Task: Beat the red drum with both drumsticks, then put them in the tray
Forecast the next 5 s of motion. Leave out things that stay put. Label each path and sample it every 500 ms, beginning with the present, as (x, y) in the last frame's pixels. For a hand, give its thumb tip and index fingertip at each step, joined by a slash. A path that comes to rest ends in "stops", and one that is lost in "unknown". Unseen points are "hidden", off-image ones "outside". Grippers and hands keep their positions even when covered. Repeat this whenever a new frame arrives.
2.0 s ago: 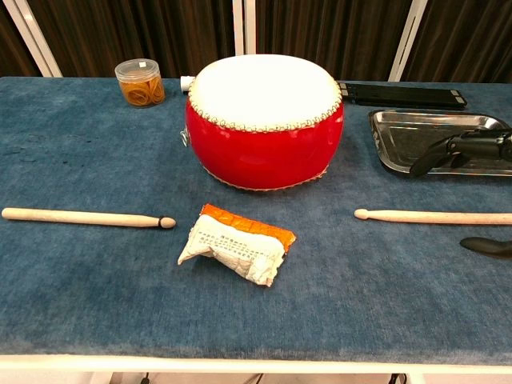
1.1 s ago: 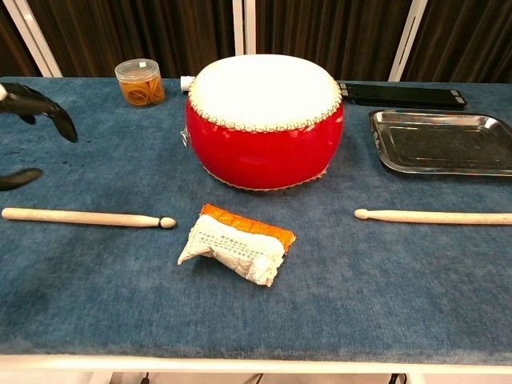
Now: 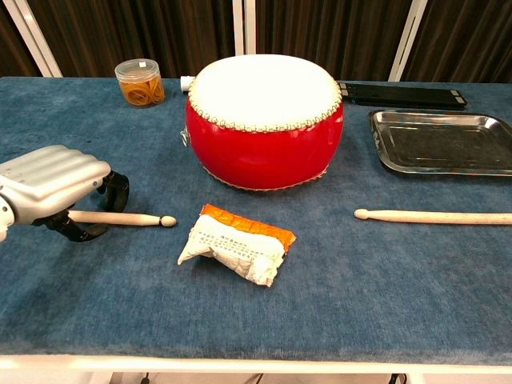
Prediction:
wooden drumstick with black band: (90, 217) (88, 195) (47, 136) (35, 144) (30, 177) (30, 177) (29, 172) (28, 163) (35, 148) (36, 135) (47, 114)
left robot hand: (108, 226)/(117, 212) (103, 200)/(110, 188) (49, 135)/(54, 122) (15, 116)/(27, 104) (19, 108)/(26, 101) (45, 123)/(50, 135) (76, 157)/(65, 161) (98, 191)/(79, 184) (93, 180)/(68, 175) (67, 158)/(47, 149) (51, 127)/(28, 121)

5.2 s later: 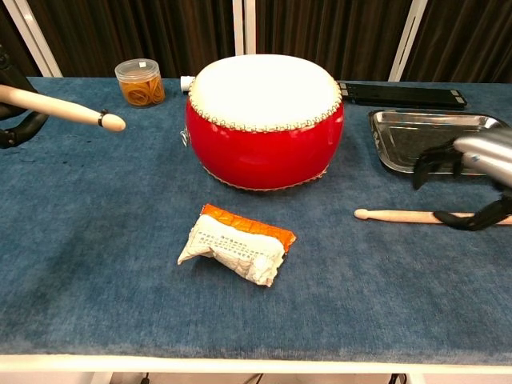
wooden drumstick with black band: (52, 106) (49, 109) (45, 109) (41, 106) (38, 100) (39, 105) (38, 112) (38, 114) (39, 115) (40, 118) (50, 96)
plain wooden drumstick: (438, 217) (438, 217) (438, 212) (445, 200) (475, 164) (483, 150) (472, 145) (474, 163) (474, 167) (466, 142) (473, 112)
left robot hand: (46, 114)/(20, 110) (42, 119)/(17, 115) (33, 119)/(10, 113) (24, 117)/(3, 109) (18, 114)/(0, 105) (21, 118)/(1, 109) (21, 124)/(1, 115) (22, 127)/(1, 117) (23, 128)/(2, 119) (26, 129)/(4, 121) (50, 110)/(30, 101)
right robot hand: (435, 214)/(416, 187) (409, 227)/(399, 206) (404, 220)/(400, 204) (413, 198)/(412, 187) (465, 140)/(462, 129) (498, 108)/(488, 99) (501, 91)/(482, 77) (476, 125)/(458, 111) (430, 170)/(428, 166) (408, 168)/(424, 165) (436, 134)/(449, 124)

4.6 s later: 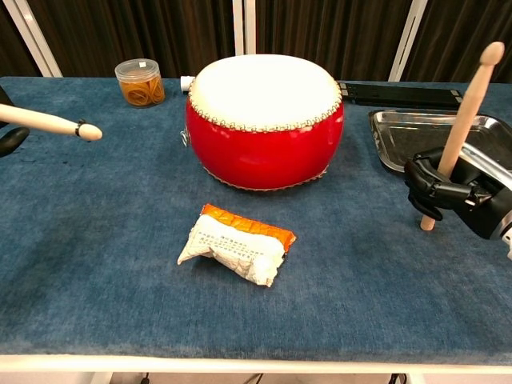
wooden drumstick with black band: (42, 121) (52, 90) (128, 46) (170, 49) (186, 74) (178, 50) (167, 39) (166, 66) (178, 59) (164, 8) (135, 6)
plain wooden drumstick: (460, 135) (476, 106) (448, 16) (336, 25) (335, 19) (337, 48) (335, 24) (333, 5) (342, 33) (344, 50) (416, 69)
left robot hand: (27, 130)/(6, 122) (56, 105)/(36, 96) (131, 66)/(120, 53) (170, 68)/(162, 56) (180, 93)/(176, 81) (175, 69)/(169, 58) (163, 58)/(158, 47) (161, 86)/(157, 74) (172, 75)/(166, 64) (162, 31)/(154, 18) (136, 30)/(127, 16)
right robot hand: (408, 166)/(422, 164) (443, 126)/(456, 114) (436, 40)/(444, 29) (339, 45)/(338, 32) (342, 34)/(342, 23) (346, 64)/(342, 53) (342, 41)/(342, 30) (349, 18)/(349, 7) (351, 48)/(350, 37) (352, 66)/(351, 54) (424, 83)/(427, 74)

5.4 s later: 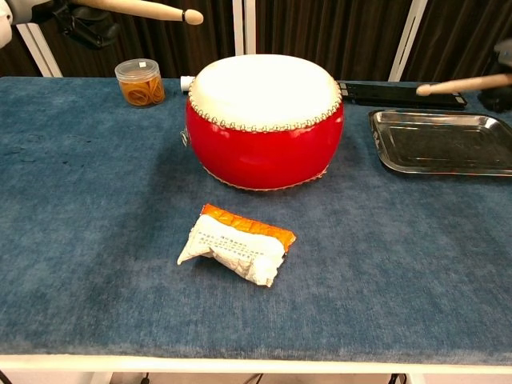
wooden drumstick with black band: (112, 4) (108, 6) (107, 4) (132, 11) (183, 18) (216, 14) (232, 8) (238, 6) (245, 5) (249, 2) (268, 3)
plain wooden drumstick: (474, 84) (462, 112) (449, 134) (444, 143) stops
left robot hand: (116, 29)/(106, 14) (112, 32)/(101, 17) (111, 29)/(101, 14) (133, 35)/(124, 21) (177, 42)/(171, 29) (206, 40)/(202, 26) (220, 35)/(216, 19) (226, 32)/(222, 16) (232, 32)/(228, 15) (225, 40)/(221, 13) (202, 53)/(198, 9)
right robot hand: (482, 98)/(488, 90) (451, 130)/(455, 118) (443, 146)/(434, 115) (464, 107)/(442, 69) (425, 38)/(406, 16) (344, 12)/(342, 1) (267, 12)/(284, 2) (254, 18)/(272, 4) (248, 14)/(267, 2) (252, 8)/(271, 0) (278, 11)/(296, 2)

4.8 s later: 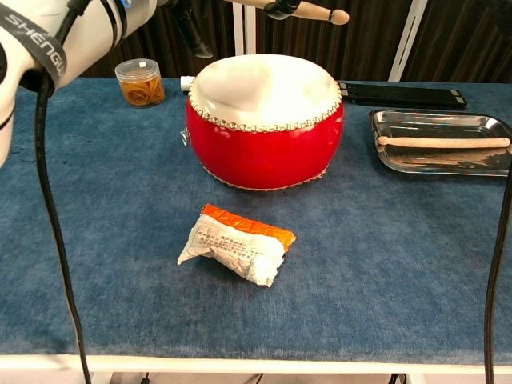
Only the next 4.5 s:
wooden drumstick with black band: (258, 2) (283, 6) (380, 27) (455, 86) (464, 140) (468, 150) (464, 150) (457, 148) stops
left robot hand: (210, 55)/(206, 12) (189, 50)/(184, 3) (119, 40)/(111, 1) (67, 32)/(55, 0) (45, 35)/(32, 0) (22, 37)/(9, 0) (10, 33)/(0, 0) outside outside outside
right robot hand: (265, 10)/(282, 1) (299, 14)/(316, 3) (411, 35)/(422, 23) outside (510, 148)/(506, 130) (510, 149)/(510, 128) (506, 148)/(495, 130) (495, 147)/(470, 128) outside outside

